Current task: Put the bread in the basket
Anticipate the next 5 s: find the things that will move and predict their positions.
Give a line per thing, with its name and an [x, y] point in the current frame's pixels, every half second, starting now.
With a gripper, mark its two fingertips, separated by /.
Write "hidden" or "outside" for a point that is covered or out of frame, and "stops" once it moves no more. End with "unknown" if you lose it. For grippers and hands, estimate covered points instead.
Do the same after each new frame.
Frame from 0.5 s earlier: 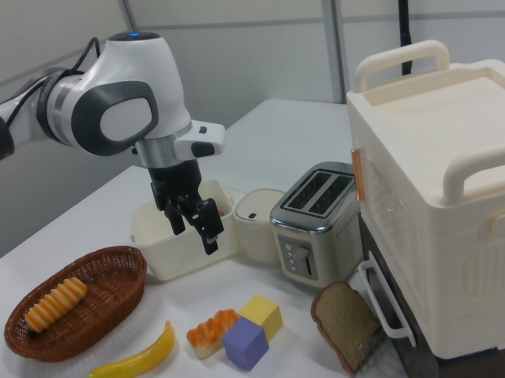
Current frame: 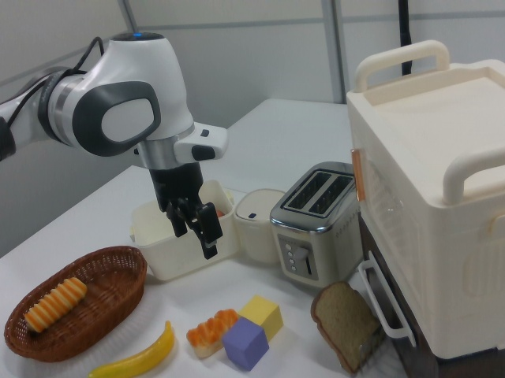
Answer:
braided orange bread roll: [214, 333] [214, 333] [214, 333] [214, 333] [214, 333] [214, 333] [214, 333] [214, 333] [214, 333] [214, 333] [210, 318]
gripper: [210, 256]/[183, 236] [208, 258]/[181, 238] [204, 260]/[177, 241] [203, 259]/[176, 240] [203, 260]/[176, 240] [204, 260]/[176, 241] [205, 273]/[179, 254] [202, 303]/[181, 282] [206, 322]/[186, 303] [217, 344]/[197, 326] [213, 347]/[203, 338]

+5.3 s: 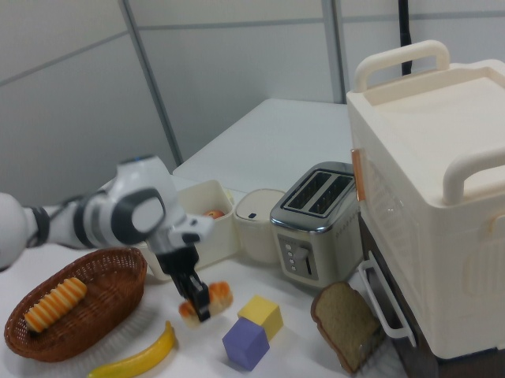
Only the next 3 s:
braided orange bread roll: [206, 304] [126, 253] [109, 276] [97, 304] stops
gripper: [204, 319]/[199, 315] [128, 264]/[125, 262] [88, 291]/[81, 286] [94, 289]/[81, 281] [122, 262]/[109, 251] [204, 281]/[179, 257] [211, 278]/[183, 253]

